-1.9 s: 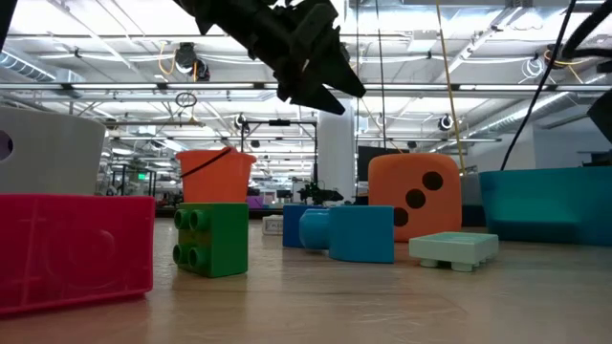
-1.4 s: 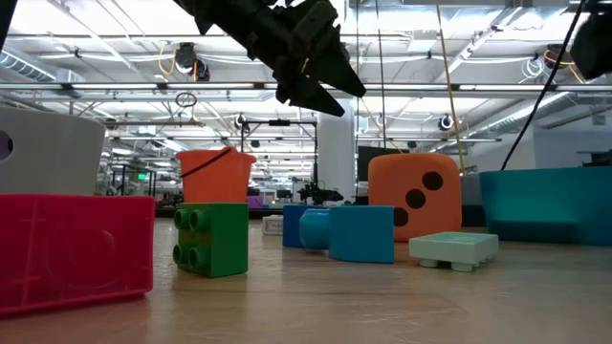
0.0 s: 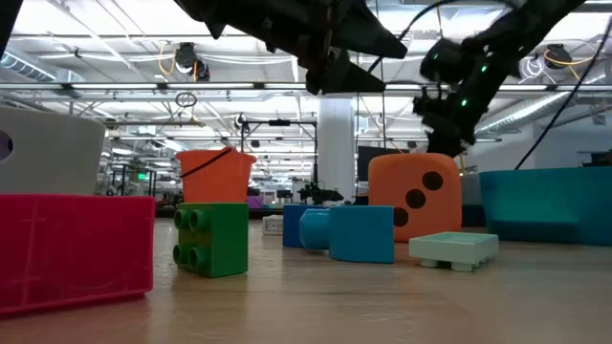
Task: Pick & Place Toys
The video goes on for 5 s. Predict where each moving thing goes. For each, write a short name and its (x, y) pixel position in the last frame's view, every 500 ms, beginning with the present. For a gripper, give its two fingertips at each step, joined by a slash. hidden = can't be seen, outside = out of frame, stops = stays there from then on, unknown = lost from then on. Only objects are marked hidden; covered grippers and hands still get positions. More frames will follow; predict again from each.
robot's left gripper: (386, 84)/(405, 51) (384, 88)/(403, 54) (381, 94)/(400, 62) (391, 76)/(406, 39) (376, 65)/(387, 32) (367, 80)/(379, 55) (346, 104)/(351, 85) (281, 119)/(240, 76) (274, 179)/(207, 171) (264, 203)/(183, 214) (272, 233)/(180, 259)
robot's right gripper: (426, 168)/(431, 168) (416, 183)/(421, 183) (410, 126)/(415, 136) (419, 55)/(406, 83) (478, 32)/(439, 66) (470, 22)/(436, 57) (527, 4)/(478, 41) (506, 68)/(461, 85) (474, 98)/(439, 107) (477, 103)/(441, 111) (490, 136)/(453, 138)

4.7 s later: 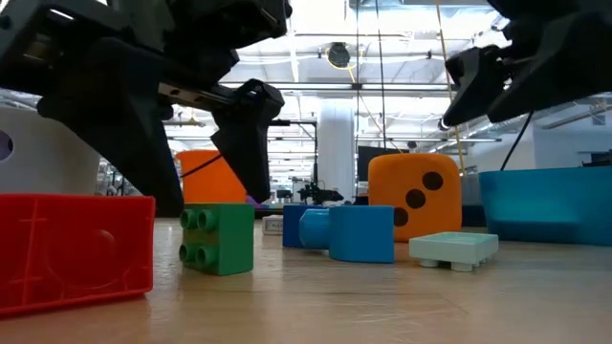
green toy brick: (217, 239) (223, 238) (235, 237) (263, 193) (303, 104) (336, 60) (353, 45) (355, 45) (388, 48) hidden hidden
robot's left gripper: (267, 202)/(183, 216) (277, 231)/(186, 257) (263, 236)/(203, 251) (267, 228)/(241, 235) (320, 56)/(311, 44) (344, 55)/(343, 47) (357, 42)/(357, 34) (359, 40)/(359, 30) (352, 30)/(355, 18) (356, 24)/(361, 9) (377, 27)/(386, 11)
robot's right gripper: (484, 121)/(448, 125) (485, 127)/(449, 131) (485, 127)/(449, 131) (485, 127)/(449, 131) (445, 34)/(411, 45) (365, 19)/(357, 32) (360, 26)/(355, 38) (358, 34)/(356, 38) (383, 32)/(382, 34) (437, 89)/(440, 88) (450, 141)/(454, 140)

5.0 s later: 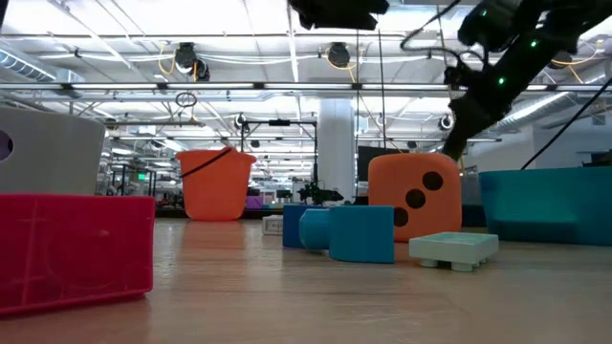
dark blue toy brick: (306, 226) (306, 226) (306, 226) (306, 226) (306, 226) (306, 226) (306, 226) (299, 225) (293, 169) (341, 80) (370, 50)
robot's left gripper: (377, 27)/(386, 11) (382, 52)/(393, 41) (382, 50)/(394, 39) (345, 85)/(342, 66) (325, 141)/(341, 122) (307, 191)/(335, 178) (301, 216)/(329, 206) (283, 234)/(304, 232) (284, 192)/(291, 189) (341, 79)/(347, 69) (374, 50)/(380, 40)
robot's right gripper: (450, 141)/(454, 140) (467, 177)/(474, 175) (441, 140)/(450, 145) (437, 69)/(427, 93) (476, 28)/(456, 48) (469, 36)/(452, 50) (465, 37)/(449, 50) (465, 40)/(449, 53) (466, 37)/(450, 49) (472, 22)/(452, 37) (444, 16)/(429, 33)

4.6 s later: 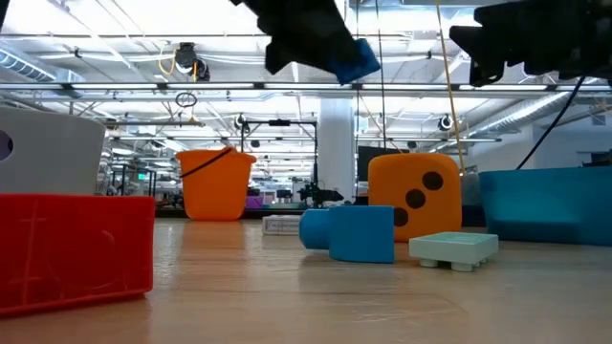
dark blue toy brick: (354, 61) (374, 47) (386, 34) (390, 28) (390, 27) (389, 26) (410, 74) (432, 122) (447, 151) hidden hidden
robot's left gripper: (354, 71)/(360, 61) (377, 46)/(384, 35) (388, 44)/(394, 32) (391, 39)/(397, 28) (394, 36)/(400, 24) (395, 38)/(405, 12) (362, 30)/(373, 7) (362, 45)/(374, 24) (373, 52)/(387, 32) (362, 67)/(374, 50) (344, 69)/(344, 37)
robot's right gripper: (469, 17)/(449, 32) (435, 15)/(421, 32) (404, 7)/(394, 24) (403, 14)/(391, 33) (400, 20)/(395, 27) (402, 15)/(397, 22) (412, 48)/(411, 51) (434, 117)/(437, 116) (449, 151)/(455, 150) (421, 125)/(426, 128) (427, 58)/(418, 71)

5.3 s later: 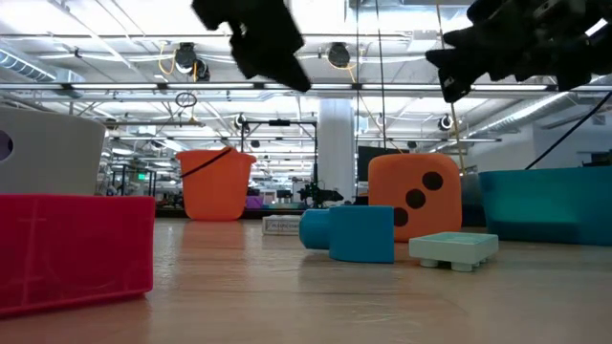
light blue single-stud block: (348, 234) (348, 234) (348, 234) (360, 233) (359, 226) (353, 104) (353, 41) (351, 41) (347, 50) stops
robot's left gripper: (312, 88)/(304, 49) (309, 159)/(303, 142) (319, 235)/(314, 236) (336, 242)/(333, 242) (341, 237)/(340, 238) (336, 89)/(337, 84) (341, 44)/(344, 46) (340, 49)/(342, 53) (336, 55)/(338, 60) (334, 59)/(336, 65) (338, 55)/(342, 62)
robot's right gripper: (442, 37)/(428, 52) (473, 56)/(455, 71) (467, 51)/(450, 65) (467, 49)/(450, 63) (467, 47)/(450, 62) (450, 24)/(437, 41) (420, 37)/(412, 57) (386, 34)/(375, 70) (357, 22)/(345, 70) (348, 36)/(342, 69) (347, 43)/(344, 62)

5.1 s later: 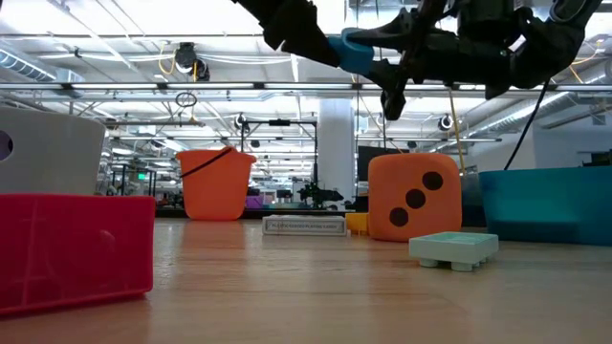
light blue single-stud block: (346, 53) (371, 37) (409, 126) (417, 149) hidden hidden hidden hidden hidden hidden hidden
robot's left gripper: (338, 52)/(343, 59) outside (329, 7)/(336, 4) (346, 32)/(353, 27) (352, 33)/(358, 26) (350, 33)/(355, 27) (357, 33)/(358, 19) (329, 91)/(327, 75) (263, 106)/(252, 83) (192, 177)/(168, 155) (150, 188)/(122, 175)
robot's right gripper: (347, 42)/(344, 60) (368, 30)/(365, 45) (409, 129)/(415, 132) (414, 164)/(421, 165) (414, 175)/(423, 175) (398, 133)/(404, 144) (404, 33)/(386, 61) (441, 59)/(414, 79) (439, 66)/(411, 82) (439, 65)/(411, 79) (437, 74)/(410, 86)

